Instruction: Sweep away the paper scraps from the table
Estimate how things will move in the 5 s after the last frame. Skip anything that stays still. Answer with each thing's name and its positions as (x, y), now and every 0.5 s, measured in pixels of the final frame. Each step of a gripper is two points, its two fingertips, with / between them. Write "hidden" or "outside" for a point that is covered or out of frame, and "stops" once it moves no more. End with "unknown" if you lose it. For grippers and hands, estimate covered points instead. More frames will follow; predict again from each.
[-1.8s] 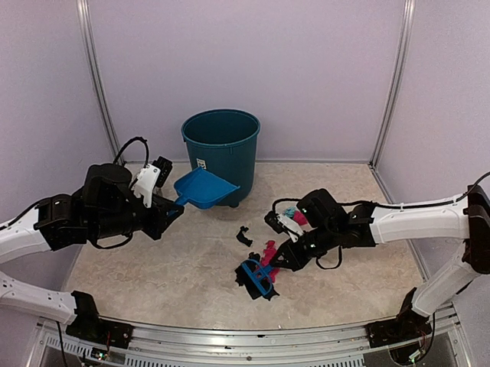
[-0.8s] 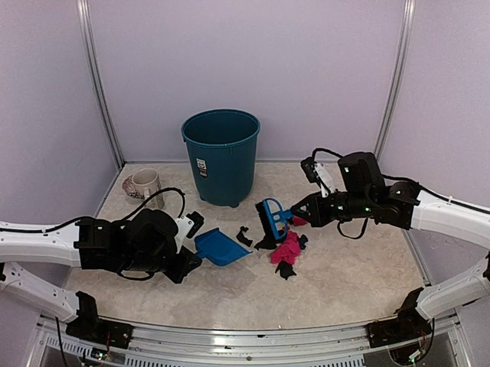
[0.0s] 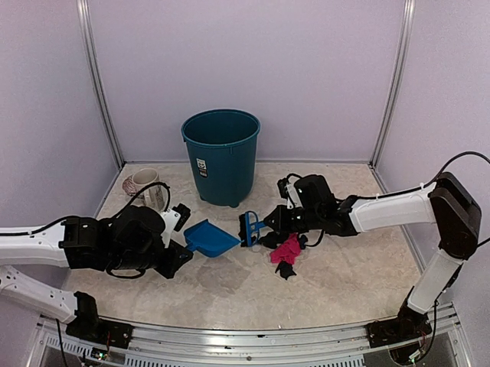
blue dustpan: (208, 239) (220, 257) (232, 269) (249, 269) (257, 270) (258, 271) (252, 268) (242, 264) (239, 262) (235, 262) (233, 260)
blue hand brush: (253, 229) (280, 197) (308, 204) (313, 231) (293, 244) (284, 238) (279, 221) (266, 214) (254, 222) (251, 233) (246, 249)
large pink paper scrap: (286, 248) (286, 247) (286, 247) (283, 246) (268, 248) (256, 248) (252, 243) (243, 240) (239, 242) (234, 244) (225, 254)
large black paper scrap: (271, 240) (270, 232) (270, 232) (267, 232) (259, 231) (253, 229) (251, 225) (248, 221) (246, 226) (244, 234) (240, 248)
curved black paper scrap: (243, 236) (249, 229) (249, 229) (248, 228) (244, 227) (240, 225) (239, 223) (238, 220) hidden hidden hidden
crumpled black paper scrap: (286, 269) (286, 269) (286, 269) (286, 269) (287, 269) (285, 268) (282, 264) (277, 260) (276, 260) (276, 260) (271, 260)
dark blue paper scrap: (302, 241) (302, 241) (302, 241) (298, 241) (286, 247) (280, 251) (285, 252) (289, 255) stops
long pink paper strip: (285, 255) (285, 255) (285, 255) (281, 253) (266, 254) (253, 257) (248, 253) (239, 249) (235, 249) (232, 251) (233, 264)
short pink paper strip: (289, 257) (289, 257) (289, 257) (287, 256) (275, 259) (264, 264) (265, 259) (264, 254) (264, 253) (263, 252) (250, 261)
robot's left gripper: (186, 253)/(191, 255) (199, 268)/(203, 270) (213, 275)/(217, 278) (228, 278)/(231, 282) (236, 280)/(239, 283) (237, 279)/(240, 282) (226, 278)/(230, 281) (220, 274)/(224, 277) (218, 275)/(222, 278) (214, 274)/(218, 276) (213, 272)/(217, 274)
robot's right gripper: (266, 221)/(267, 221) (296, 194)/(296, 194) (321, 200)/(322, 199) (321, 225)/(322, 225) (295, 236)/(296, 236) (292, 234)/(292, 234) (285, 212)/(286, 211) (263, 203)/(264, 202) (248, 209)/(248, 208) (251, 229)/(251, 228) (248, 248)/(248, 248)

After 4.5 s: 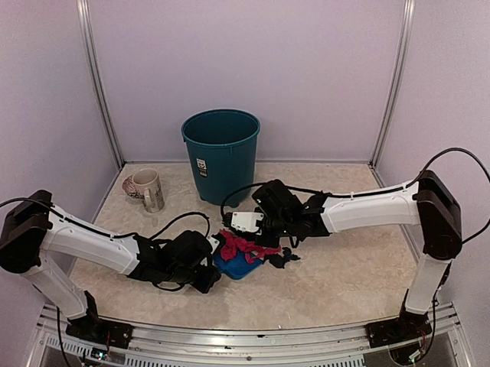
blue dustpan: (235, 261) (232, 260) (230, 257) (225, 250) (220, 241) (216, 229) (219, 199) (221, 154) (215, 141) (209, 128) (204, 109)
blue hand brush: (251, 234) (246, 250) (251, 239) (262, 223) (274, 213) (286, 205) (293, 206) (296, 209) (296, 210) stops
large pink paper scrap: (234, 245) (224, 255) (221, 253) (215, 245) (209, 233) (204, 218) (205, 186) (207, 141) (208, 130) (208, 119) hidden
large black paper scrap: (243, 235) (239, 249) (239, 245) (237, 236) (232, 225) (228, 210) (231, 175) (232, 128) (225, 120) (219, 112) hidden
crumpled black paper scrap: (276, 260) (271, 260) (268, 257) (266, 255) stops
long pink paper strip: (232, 251) (233, 266) (231, 262) (229, 253) (226, 241) (224, 227) (229, 193) (237, 150) (225, 187) (212, 224) (212, 224)
short pink paper strip: (263, 252) (249, 262) (247, 256) (246, 247) (242, 236) (240, 222) (245, 192) (250, 160) (250, 184) (250, 207) (250, 207)
robot's left gripper: (214, 274)/(218, 276) (213, 272)/(217, 274) (209, 272)/(213, 274) (204, 265)/(208, 267) (199, 253)/(203, 255) (195, 246)/(200, 248) (196, 217)/(201, 219) (196, 166)/(201, 168) (190, 133)/(195, 134) (191, 135)/(196, 138) (190, 126)/(193, 131)
robot's right gripper: (251, 230)/(251, 229) (248, 249)/(248, 248) (255, 234)/(255, 233) (267, 215)/(267, 214) (288, 210)/(289, 209) (297, 211)/(298, 211) (305, 211)/(305, 210) (306, 213)/(307, 212) (305, 215)/(306, 214) (307, 217)/(308, 216) (311, 219)/(311, 218)

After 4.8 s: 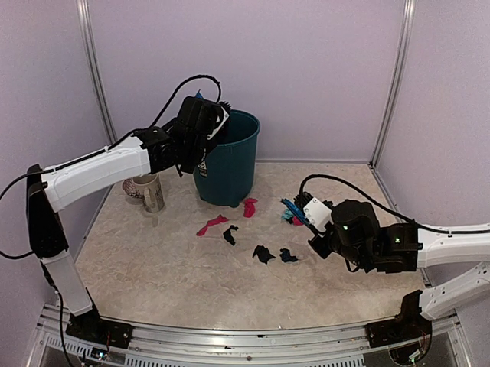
blue dustpan: (207, 115) (198, 96) (188, 80) (167, 94) (154, 130) (162, 151) (177, 160) (187, 166) (192, 178) (208, 205) (226, 234)
blue hand brush: (297, 213) (294, 215) (287, 216) (215, 218) (194, 222) (236, 228) (269, 220) (276, 207) (261, 205) (283, 207) (315, 182)
curved black paper scrap: (230, 235) (230, 235) (230, 235) (230, 235) (230, 235) (232, 236) (266, 241) (286, 243) stops
long pink paper strip: (212, 224) (212, 224) (212, 224) (212, 224) (211, 226) (239, 218) (268, 226) (285, 230) (285, 228) (286, 229) (289, 230)
short pink paper strip: (250, 207) (250, 207) (250, 207) (250, 207) hidden (250, 207) (250, 207) (250, 207) (257, 210) (270, 215) (273, 220)
robot's left gripper: (191, 129)/(195, 133) (186, 116)/(189, 120) (180, 101)/(184, 104) (149, 114)/(154, 116) (133, 152)/(138, 153) (140, 173)/(144, 175) (159, 187)/(163, 189) (162, 184)/(166, 187) (157, 193)/(161, 195) (177, 218)/(181, 221) (196, 248)/(199, 251)
robot's right gripper: (308, 219)/(309, 218) (315, 217)/(316, 216) (300, 221)/(301, 220) (229, 216)/(229, 216) (207, 217)/(208, 218) (254, 224)/(254, 224) (302, 230)/(303, 231) (290, 186)/(291, 186) (268, 204)/(268, 204) (299, 215)/(300, 216) (337, 175)/(338, 175)

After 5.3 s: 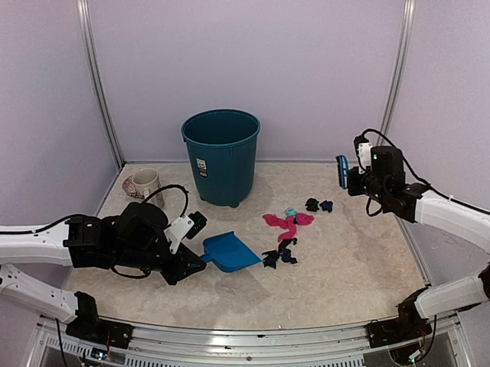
blue dustpan: (229, 253) (240, 265) (252, 277) (258, 264) (261, 256) (256, 256) (246, 259) (235, 262) (230, 259) (230, 254) (230, 254)
blue hand brush: (344, 173) (328, 189) (311, 205) (290, 226) (275, 241) (269, 230) (263, 209) (252, 216) (244, 228) (242, 237) (245, 234)
curved black paper scrap: (286, 243) (286, 243) (286, 243) (278, 250) (269, 256) (258, 258) (246, 259) (236, 262) (231, 259) (231, 253) (232, 250)
crumpled black paper scrap: (270, 258) (270, 258) (270, 258) (268, 259) (264, 261) (255, 263) (244, 263) (233, 266) (229, 264) (231, 259) (233, 258)
light blue paper scrap: (290, 213) (290, 213) (290, 213) (270, 228) (255, 240) (251, 241) (248, 236) (243, 236) (235, 238) (229, 240) (229, 239)
small pink paper wad: (304, 219) (304, 219) (304, 219) (280, 233) (260, 247) (249, 253) (240, 251) (229, 254) (222, 256) stops
long pink paper strip: (289, 230) (289, 230) (289, 230) (268, 241) (250, 251) (239, 255) (228, 256) (218, 260) (215, 259) (218, 255) (220, 252)
short pink paper strip: (273, 220) (273, 220) (273, 220) (261, 224) (254, 226) (253, 226) (250, 227) (247, 228) (244, 238) (237, 244) (224, 239)
small black paper wad: (312, 205) (311, 206) (309, 208) (287, 233) (271, 250) (261, 250) (252, 246) (242, 249) (235, 249) (232, 248) (231, 247)
small navy paper wad: (326, 206) hidden hidden (282, 246) (276, 250) (267, 254) (258, 255) (248, 258) (242, 257) (241, 253) (243, 251)
robot's left gripper: (200, 262)/(204, 266) (212, 288)/(216, 292) (228, 287)/(232, 290) (234, 274)/(238, 276) (237, 270)/(241, 272) (235, 270)/(239, 272) (223, 271)/(227, 273) (211, 278)/(215, 280) (206, 275)/(211, 277) (211, 270)/(215, 271) (213, 272)/(217, 273)
robot's right gripper: (352, 172)/(352, 172) (335, 184)/(336, 183) (312, 204)/(312, 203) (286, 223)/(287, 222) (272, 239)/(273, 238) (279, 225)/(280, 224) (268, 208)/(269, 207) (257, 213)/(257, 213) (248, 229)/(248, 228) (245, 241)/(246, 240) (252, 231)/(252, 231)

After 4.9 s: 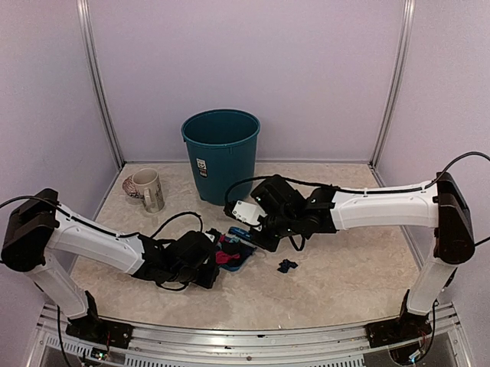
blue dustpan: (230, 254) (229, 254) (226, 249) (230, 230) (235, 212) (235, 185) (229, 151) (220, 130) (208, 123) (205, 117) (196, 99)
blue hand brush: (245, 236) (253, 224) (270, 214) (285, 211) (300, 208) (315, 208) (319, 212) (317, 215) stops
curved black paper scrap: (232, 250) (231, 250) (230, 244) (236, 225) (241, 207) (242, 180) (236, 146) (227, 124) (218, 115) hidden hidden
crumpled black paper scrap: (233, 258) (231, 257) (229, 250) (234, 232) (239, 214) (239, 188) (233, 152) (224, 130) (215, 121) hidden hidden
light blue paper scrap: (228, 239) (233, 239) (233, 232) (239, 212) (245, 191) (246, 164) (240, 131) (234, 113) hidden hidden hidden
small pink paper wad: (224, 257) (220, 254) (219, 245) (223, 227) (227, 208) (227, 180) (221, 146) (214, 125) (209, 118) (223, 132) hidden
long pink paper strip: (220, 252) (218, 247) (214, 238) (217, 219) (221, 199) (220, 173) (213, 141) (207, 122) (205, 117) hidden hidden
short pink paper strip: (224, 239) (222, 238) (218, 232) (223, 211) (227, 190) (227, 164) (221, 133) (215, 117) hidden hidden hidden
small black paper wad: (231, 247) (231, 245) (230, 238) (235, 218) (240, 199) (240, 172) (235, 138) (226, 117) (216, 110) hidden hidden
small navy paper wad: (243, 251) (242, 249) (240, 242) (247, 223) (253, 204) (255, 177) (249, 143) (236, 122) (223, 115) hidden hidden
robot's left gripper: (213, 271)/(217, 273) (211, 269)/(215, 271) (207, 264)/(211, 265) (207, 255)/(211, 257) (213, 231)/(218, 233) (213, 205)/(218, 207) (204, 167)/(209, 169) (203, 142)/(208, 143) (190, 131)/(195, 133) (194, 129)/(198, 133) (192, 120)/(194, 124)
robot's right gripper: (251, 233)/(252, 232) (257, 221)/(258, 220) (278, 217)/(278, 216) (289, 217)/(290, 216) (305, 211)/(306, 210) (328, 209)/(329, 209) (328, 214)/(329, 214) (325, 216)/(326, 216) (326, 217)/(327, 217) stops

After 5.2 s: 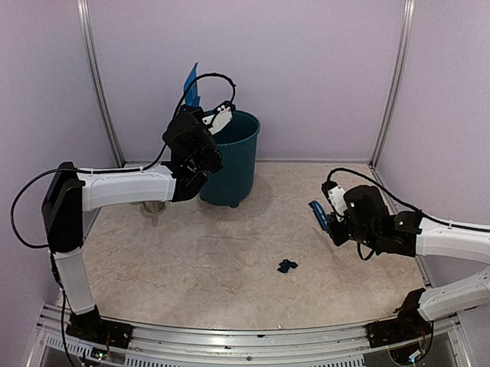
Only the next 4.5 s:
blue dustpan: (191, 89) (193, 87) (196, 77) (216, 117) (233, 214) (241, 275) (261, 282) (272, 278) (271, 275) (265, 262)
blue hand brush: (321, 217) (320, 217) (319, 217) (322, 222) (325, 230) (320, 243) (306, 250) (290, 260) (304, 239) (325, 227)
dark blue paper scrap: (287, 265) (287, 265) (287, 265) (287, 265) (287, 265) (287, 265) (287, 265) (277, 267) (270, 268) (264, 256)
robot's left gripper: (185, 109)/(186, 113) (183, 103)/(184, 107) (181, 93)/(185, 96) (192, 127)/(196, 130) (207, 229)/(211, 233) (217, 284)/(220, 287) (237, 293)/(240, 297) (247, 287)/(251, 290) (247, 286)/(250, 289) (241, 276)/(244, 279)
robot's right gripper: (330, 217)/(331, 216) (329, 216)/(330, 216) (329, 216)/(329, 215) (331, 220)/(332, 220) (336, 225)/(337, 224) (326, 236)/(327, 235) (310, 244)/(311, 243) (295, 252)/(295, 252) (307, 235)/(308, 235) (337, 216)/(338, 216)

